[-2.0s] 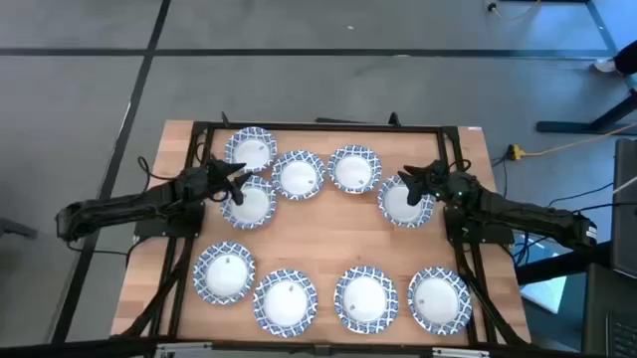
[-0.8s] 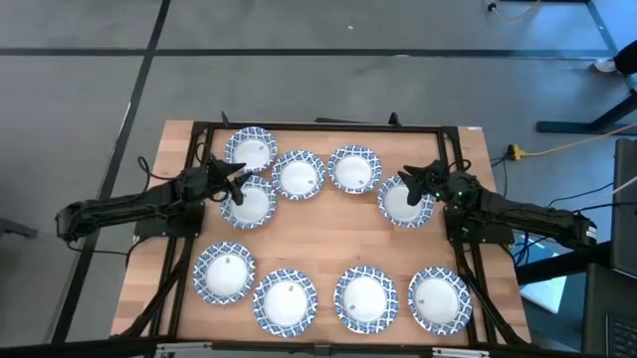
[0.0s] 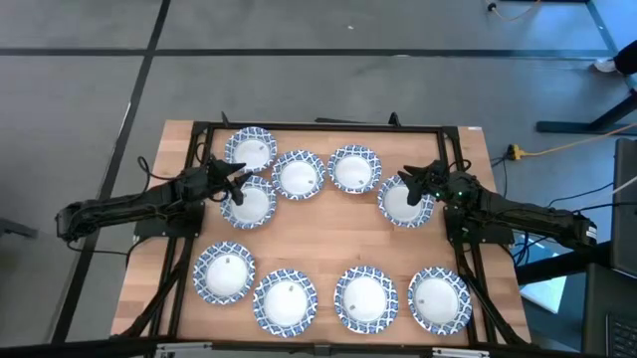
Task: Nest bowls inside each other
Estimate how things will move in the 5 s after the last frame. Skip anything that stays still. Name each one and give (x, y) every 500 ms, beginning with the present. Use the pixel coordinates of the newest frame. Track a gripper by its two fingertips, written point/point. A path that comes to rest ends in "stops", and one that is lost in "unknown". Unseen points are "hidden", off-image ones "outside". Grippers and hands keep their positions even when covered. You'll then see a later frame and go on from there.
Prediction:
robot's right gripper: (398, 172)/(404, 167) (398, 171)/(404, 166) (400, 168)/(406, 163) (398, 169)/(402, 162) (391, 183)/(395, 175) (386, 212)/(391, 203) (384, 217)/(390, 209) (381, 217)/(389, 206) (374, 217)/(383, 205) (387, 226)/(395, 215) (386, 224)/(388, 220)

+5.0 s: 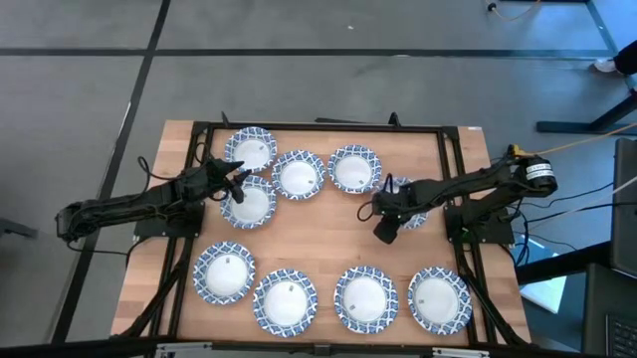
blue patterned paper bowl: (403, 203) (384, 197) (374, 179) (361, 168) (351, 162) (346, 160) (347, 162) (348, 160) (350, 192) (349, 203) (349, 202)
blue patterned paper bowl: (354, 169) (347, 165) (349, 163) (349, 162) (349, 162) (348, 162) (347, 163) (348, 161) (350, 193) (349, 204) (349, 203)
robot's right gripper: (386, 224)/(388, 220) (375, 216)/(375, 215) (370, 199)/(370, 198) (357, 186)/(357, 186) (354, 180)/(354, 180) (344, 179)/(344, 178) (345, 178)/(346, 176) (346, 179)/(348, 171) (348, 210)/(349, 202) (361, 220)/(361, 211) (370, 257)/(370, 248)

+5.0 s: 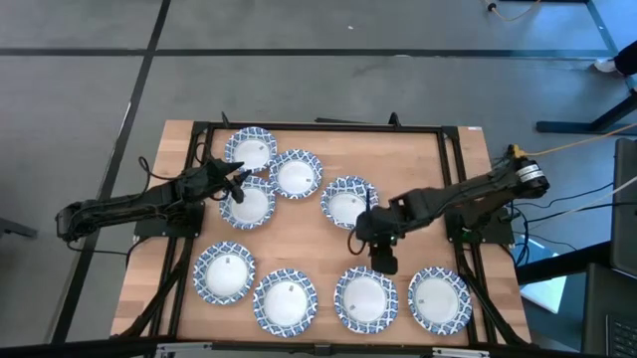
blue patterned paper bowl: (365, 299) (365, 299) (365, 299) (368, 299) (361, 273) (344, 215) (349, 207) stops
robot's right gripper: (370, 257)/(370, 248) (375, 272)/(376, 264) (375, 279)/(376, 271) (375, 276)/(375, 276) (368, 251)/(368, 251) (356, 181)/(356, 180) (364, 183)/(364, 183) (367, 183)/(367, 183) (362, 179)/(363, 178) (363, 179)/(366, 172) (385, 194)/(385, 186)

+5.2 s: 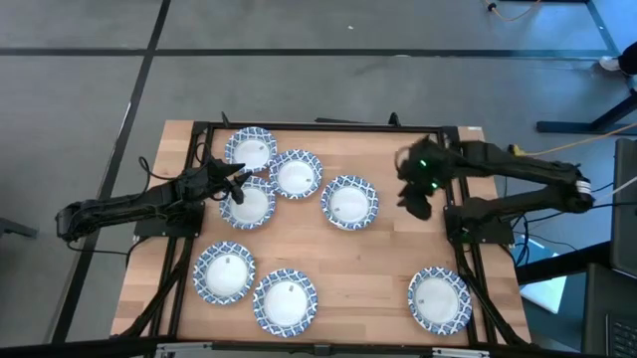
blue patterned paper bowl: (439, 300) (439, 300) (439, 300) (439, 302) (439, 304) (427, 302) (384, 275) (352, 229) (352, 197) (351, 202) (349, 204)
robot's right gripper: (398, 207)/(399, 198) (421, 250)/(421, 241) (430, 267)/(428, 257) (427, 277)/(425, 267) (427, 279)/(427, 275) (417, 279)/(417, 279) (386, 251)/(386, 250) (362, 200)/(362, 200) (368, 178)/(368, 178) (366, 185)/(366, 185) (363, 187)/(367, 184)

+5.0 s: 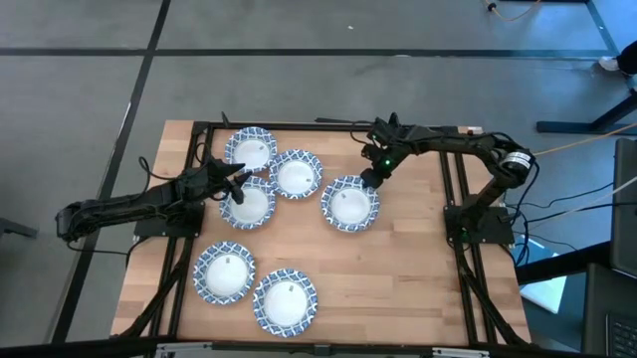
blue patterned paper bowl: (248, 202) (248, 202) (248, 202) (248, 202) (248, 202) (248, 202) (248, 202) (248, 203) (246, 208) (245, 213) (244, 216)
robot's right gripper: (363, 187)/(367, 184) (347, 145)/(351, 140) (328, 148)/(331, 142) (322, 158)/(326, 155) (320, 163)/(325, 160) (319, 164)/(325, 161) (320, 172)/(325, 169) (318, 170)/(323, 168) (318, 174)/(323, 172) (313, 168)/(314, 168) (315, 169)/(316, 169)

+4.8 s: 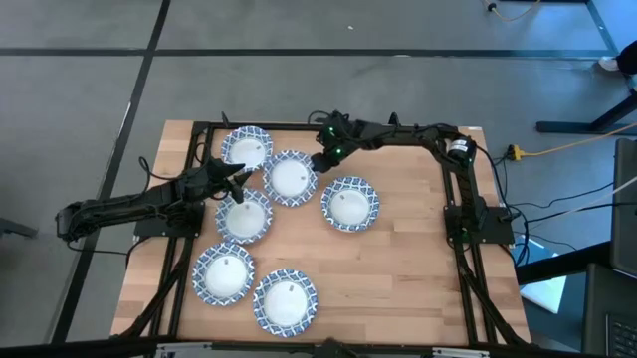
blue patterned paper bowl: (291, 178) (298, 170) (316, 179) (344, 194) (349, 199) stops
robot's left gripper: (245, 165)/(251, 171) (245, 165)/(251, 171) (245, 165)/(251, 171) (245, 165)/(251, 171) (245, 165)/(251, 171) (245, 165)/(251, 171) (246, 166)/(252, 173) (230, 166)/(238, 168) (210, 170)/(218, 167) (220, 170)/(228, 166) (224, 168)/(232, 164)
robot's right gripper: (313, 169)/(314, 169) (320, 159)/(320, 159) (340, 164)/(340, 164) (371, 186)/(371, 186) (371, 191)/(371, 191) (372, 190)/(373, 189) (366, 172)/(371, 165) (359, 163)/(364, 156) stops

